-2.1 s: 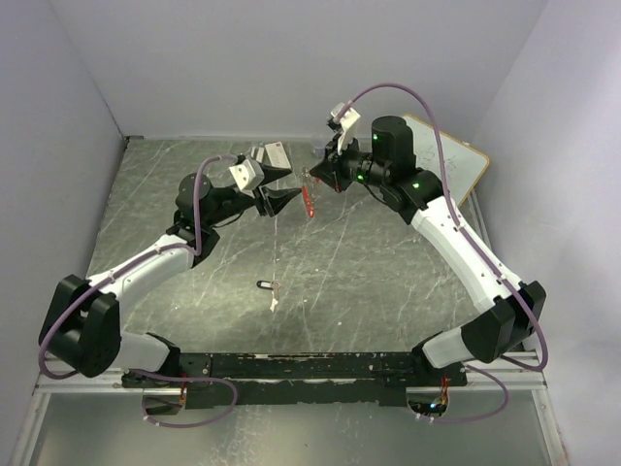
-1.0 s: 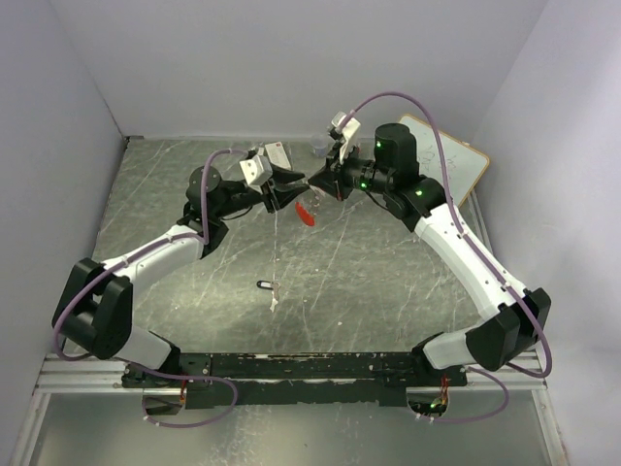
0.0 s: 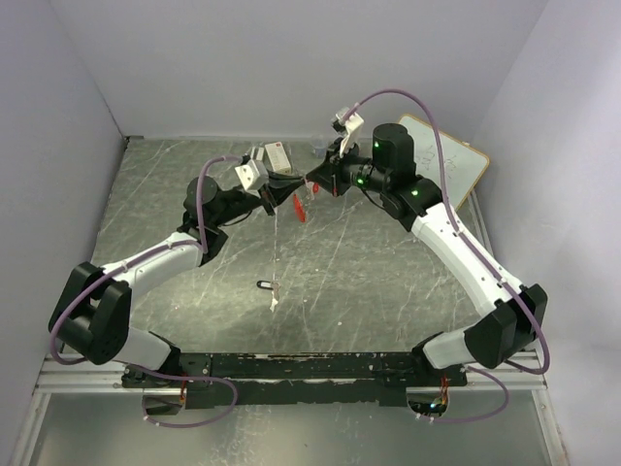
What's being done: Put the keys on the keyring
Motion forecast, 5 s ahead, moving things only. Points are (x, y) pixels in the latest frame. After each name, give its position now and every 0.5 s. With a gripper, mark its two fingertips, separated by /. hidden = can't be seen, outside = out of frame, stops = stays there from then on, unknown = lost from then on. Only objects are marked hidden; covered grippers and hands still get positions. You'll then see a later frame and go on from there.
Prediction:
metal keyring holder with red handle: (303, 202) (303, 198) (305, 200) (339, 224) (355, 243) stops
key with red tag: (315, 186) (311, 180) (312, 182) (349, 205) (372, 258) (372, 258) (372, 258) (372, 258) (372, 258) (371, 259) (371, 254)
robot's left gripper: (304, 180)/(304, 180) (300, 174)/(300, 174) (296, 171)/(301, 177) (283, 164)/(295, 178) (287, 165)/(297, 177) (288, 175)/(298, 187) (292, 184)/(301, 196) (295, 189)/(304, 200) stops
robot's right gripper: (308, 175)/(309, 174) (310, 174)/(311, 173) (314, 172)/(315, 171) (324, 160)/(325, 160) (330, 166)/(332, 165) (353, 226)/(372, 228) (356, 246)/(372, 248) (365, 249)/(377, 251) (364, 251)/(373, 253) (365, 254)/(371, 255) (369, 254)/(370, 254)

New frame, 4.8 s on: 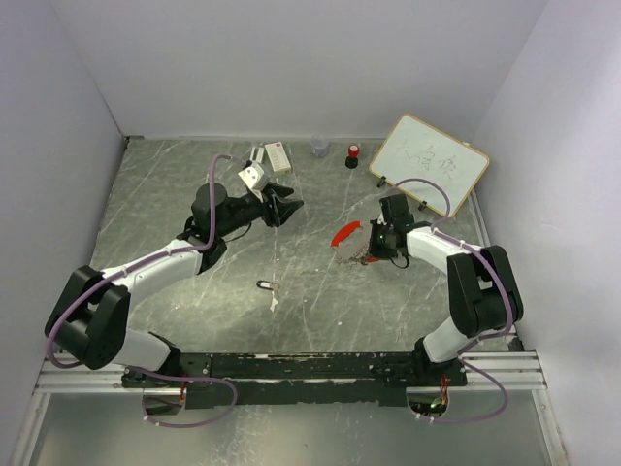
metal keyring holder with red handle: (355, 243) (356, 241) (359, 227) (335, 214) (319, 219) (315, 219) (317, 217) (320, 217) (321, 218) stops
key with red tag: (371, 259) (373, 243) (368, 214) (341, 201) (320, 201) (314, 202) stops
robot's left gripper: (295, 192)/(304, 202) (297, 194)/(305, 204) (300, 187)/(309, 198) (304, 192)/(312, 204) (306, 197)/(315, 209) (304, 194)/(314, 207) (297, 194)/(306, 205) (295, 195)/(305, 207) (307, 203)/(314, 217) (313, 201)/(321, 216) (315, 202)/(321, 213)
robot's right gripper: (367, 255)/(369, 255) (372, 234)/(374, 234) (364, 211)/(365, 210) (340, 197)/(341, 196) (317, 198)/(318, 197) (311, 201)/(312, 200) stops

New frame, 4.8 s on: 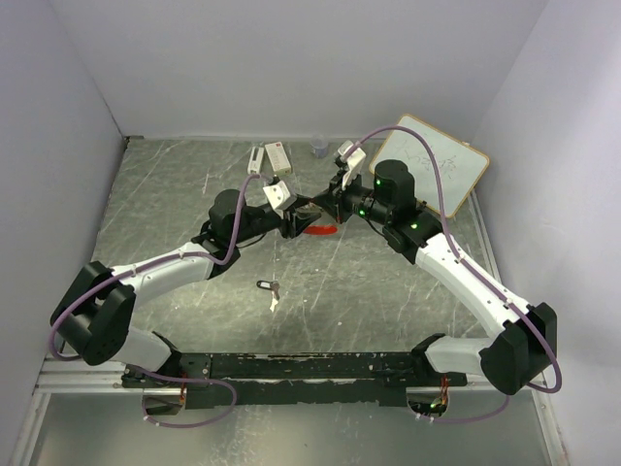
metal keyring holder with red handle: (319, 221) (313, 220) (315, 223) (315, 228) (317, 231) (319, 231) (319, 231) (319, 232) (308, 240) (298, 243) (296, 244)
key with red tag: (313, 201) (313, 200) (312, 202) (313, 210) (319, 211) (323, 207) (323, 207) (325, 209) hidden (319, 232) (318, 232)
robot's left gripper: (315, 201)/(322, 215) (315, 204)/(319, 210) (314, 208)/(317, 214) (310, 205)/(315, 214) (297, 191)/(309, 209) (286, 189)/(303, 203) (286, 193)/(305, 205) (286, 194)/(304, 207) (285, 199)/(303, 211) stops
robot's right gripper: (312, 199)/(313, 198) (313, 198)/(314, 197) (311, 200)/(312, 199) (310, 199)/(311, 198) (314, 196)/(315, 195) (325, 212)/(340, 207) (321, 204)/(336, 203) (321, 207)/(336, 207) (320, 235)/(334, 236) (301, 240)/(315, 240) (313, 221)/(328, 220)

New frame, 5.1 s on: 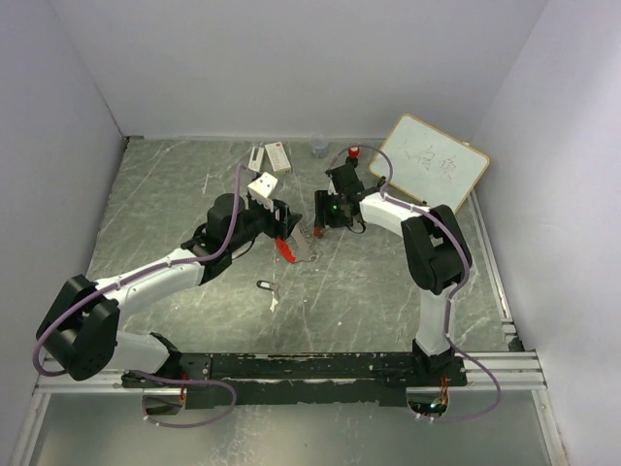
metal keyring holder with red handle: (296, 244) (296, 244) (296, 243) (299, 227) (304, 228) (306, 229) (306, 230) hidden hidden (307, 228) (302, 236)
robot's left gripper: (284, 203)/(301, 214) (283, 203)/(301, 214) (283, 202)/(300, 213) (282, 202)/(300, 213) (285, 208)/(301, 218) (300, 215)/(314, 228) (305, 219)/(315, 235) (307, 222)/(313, 240) (315, 221)/(319, 238) (318, 225)/(320, 239) (324, 236)/(324, 236)
robot's right gripper: (316, 226)/(331, 225) (308, 228)/(324, 227) (307, 231)/(321, 230) (318, 228)/(319, 228) (326, 227)/(327, 227) (325, 224)/(340, 223) (351, 196)/(371, 198) (356, 196)/(376, 199) (361, 198)/(380, 201) stops

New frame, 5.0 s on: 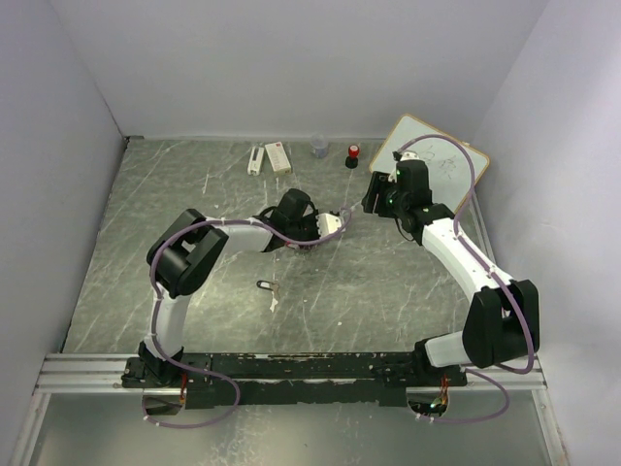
metal keyring holder with red handle: (302, 236) (303, 227) (308, 214) (314, 205) stops
key with red tag: hidden (310, 224) (315, 213) (322, 199) (322, 200) (320, 200) (319, 200) (319, 200) (320, 199) hidden hidden
robot's left gripper: (324, 236)/(324, 236) (325, 216)/(325, 216) (321, 200)/(321, 200) (326, 187)/(326, 187) stops
robot's right gripper: (364, 201)/(382, 204) (358, 206)/(375, 207) (342, 211)/(354, 204) (323, 207)/(334, 197) (325, 199)/(335, 191) (321, 198)/(332, 189) (317, 199)/(329, 189) (318, 198)/(330, 189) (320, 193)/(325, 189) stops

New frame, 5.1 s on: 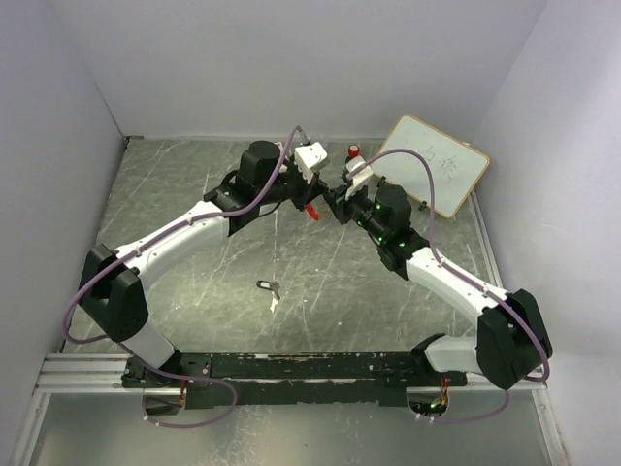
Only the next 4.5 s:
metal keyring holder with red handle: (313, 204) (320, 204) (329, 205) (334, 206) (333, 208) (333, 208) (333, 209) (333, 209) (329, 209) (324, 206)
robot's left gripper: (330, 190)/(330, 190) (333, 187)/(333, 187) (314, 173)/(326, 188) (320, 184)/(327, 195) (329, 185)/(334, 194) (334, 184)/(337, 190) (333, 185)/(336, 192) (332, 190)/(334, 195) (333, 192)/(333, 192) (323, 186)/(323, 186)
robot's right gripper: (323, 193)/(326, 190) (330, 190)/(332, 189) (339, 187)/(340, 185) (338, 185)/(340, 184) (335, 188)/(337, 187) (335, 190)/(337, 189) (335, 190)/(337, 189) (335, 190)/(337, 189) (336, 190)/(338, 189) (331, 192)/(333, 191)

